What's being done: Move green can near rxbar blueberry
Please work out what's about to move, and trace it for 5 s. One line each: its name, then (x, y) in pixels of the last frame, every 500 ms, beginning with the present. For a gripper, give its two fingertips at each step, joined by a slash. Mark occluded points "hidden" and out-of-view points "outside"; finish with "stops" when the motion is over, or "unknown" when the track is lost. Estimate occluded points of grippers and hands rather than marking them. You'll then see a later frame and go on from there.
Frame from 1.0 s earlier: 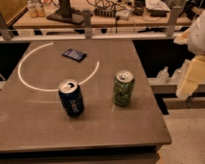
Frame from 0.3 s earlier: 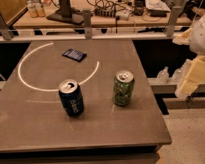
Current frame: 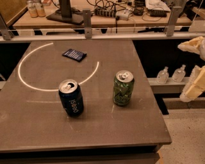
green soda can: (123, 88) (123, 88) (123, 88) (123, 88) (123, 88) (123, 88) (123, 88) (124, 83) (127, 67) (127, 49) (118, 44)
robot gripper: (179, 46)/(183, 99) (171, 53)/(177, 102) (164, 53)/(170, 100) (159, 55)/(157, 100) (149, 58)/(145, 100) (138, 62)/(132, 100) (127, 66)/(120, 100) (121, 68)/(116, 88) (124, 55)/(118, 69) (124, 37)/(118, 49) (116, 34)/(110, 44)

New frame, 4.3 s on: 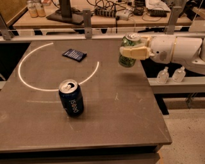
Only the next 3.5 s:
green soda can: (129, 50) (121, 46) (113, 41) (105, 40) (99, 44) (95, 47) stops
robot gripper: (127, 38)/(121, 50) (119, 35)/(113, 45) (110, 32)/(105, 41) (103, 31)/(97, 39) (97, 35)/(91, 43) (93, 37)/(87, 47) (93, 36)/(84, 50) (93, 35)/(83, 53)

